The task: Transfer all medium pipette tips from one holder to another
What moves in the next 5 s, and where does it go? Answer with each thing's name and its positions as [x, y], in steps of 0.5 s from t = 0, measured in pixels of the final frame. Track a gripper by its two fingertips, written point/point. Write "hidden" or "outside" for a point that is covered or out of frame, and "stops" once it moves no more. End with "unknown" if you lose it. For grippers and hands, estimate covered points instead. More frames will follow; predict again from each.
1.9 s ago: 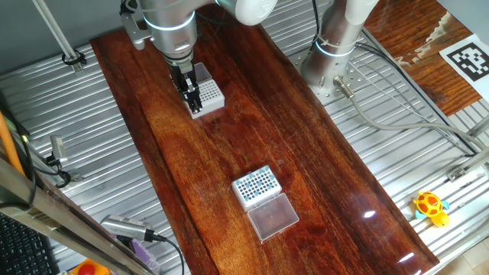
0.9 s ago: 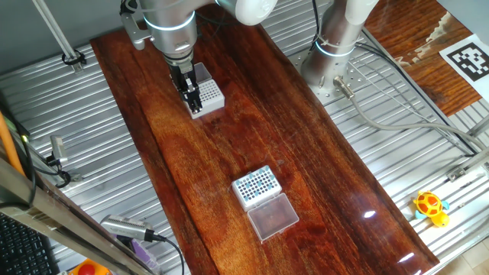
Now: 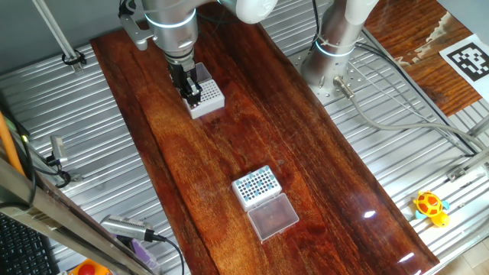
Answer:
gripper: [193, 107]/[184, 94] [190, 102]/[188, 100] [189, 101]/[189, 101] [189, 101]/[189, 101] [189, 100]/[189, 100] [190, 101]/[190, 101] [192, 120]/[192, 120] [201, 134]/[201, 134] stops

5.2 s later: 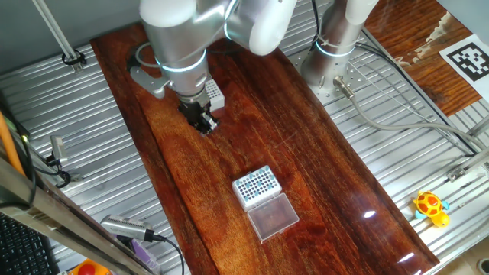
blue pipette tip: [248, 181] [248, 181] [248, 181] [248, 181] [248, 181] [248, 181] [248, 181] [249, 179] [242, 171] [231, 158] [222, 131]
gripper: [203, 132]/[203, 132] [212, 161]/[212, 161] [234, 179]/[231, 176] [240, 179]/[235, 175] [241, 182]/[236, 177] [241, 183]/[237, 178] [239, 181]/[238, 180] [241, 179]/[240, 178] [242, 174]/[241, 173] [230, 155]/[229, 154] [221, 126]/[220, 125]

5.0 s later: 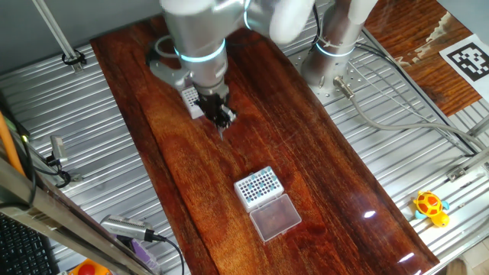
blue pipette tip: [222, 131] [221, 126] [221, 127] [216, 115] [211, 99] [206, 74] [204, 70] [203, 73] stops
gripper: [221, 126]/[220, 125] [220, 121]/[219, 120] [221, 121]/[219, 120] [220, 121]/[219, 120] [211, 95]/[209, 94] [203, 71]/[202, 70] [204, 65]/[202, 65] [203, 68]/[201, 67] stops

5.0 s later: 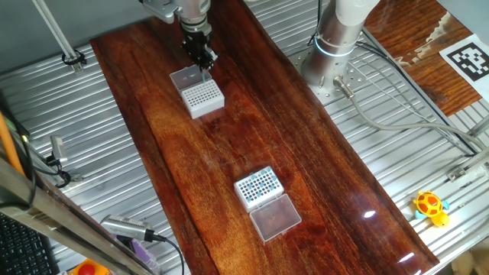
gripper: [204, 71]/[203, 71] [205, 72]/[204, 71] [205, 75]/[204, 74] [205, 77]/[203, 76] [203, 82]/[195, 77] [199, 106]/[195, 103] [210, 133]/[206, 129] [215, 143]/[210, 139] [219, 153]/[214, 149] [235, 184]/[229, 180] [248, 205]/[244, 200]

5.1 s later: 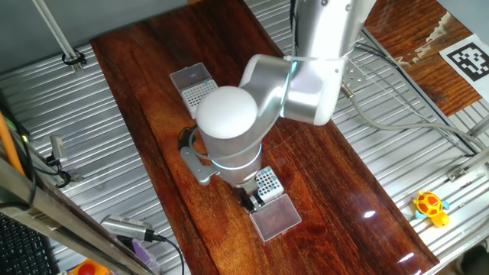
blue pipette tip: [261, 197] [261, 197] [261, 197] [261, 197] [261, 197] [261, 196] [260, 192] [251, 176] [240, 160] [238, 156] [231, 134]
gripper: [249, 206]/[245, 200] [250, 204]/[246, 199] [248, 202]/[243, 197] [251, 201]/[246, 196] [252, 201]/[247, 197] [250, 198]/[249, 197] [250, 191]/[249, 190] [243, 177]/[242, 176] [237, 153]/[235, 152] [236, 153]/[235, 152] [229, 135]/[228, 134]

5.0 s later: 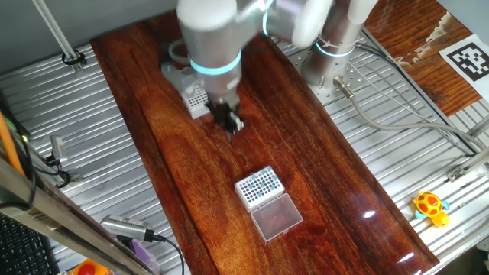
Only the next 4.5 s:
blue pipette tip: [231, 134] [225, 110] [218, 100] [212, 90] [208, 81] [208, 76] stops
gripper: [229, 135]/[228, 134] [223, 105]/[221, 104] [221, 92]/[219, 91] [211, 94]/[209, 93] [206, 80]/[204, 79] [206, 75]/[204, 74] stops

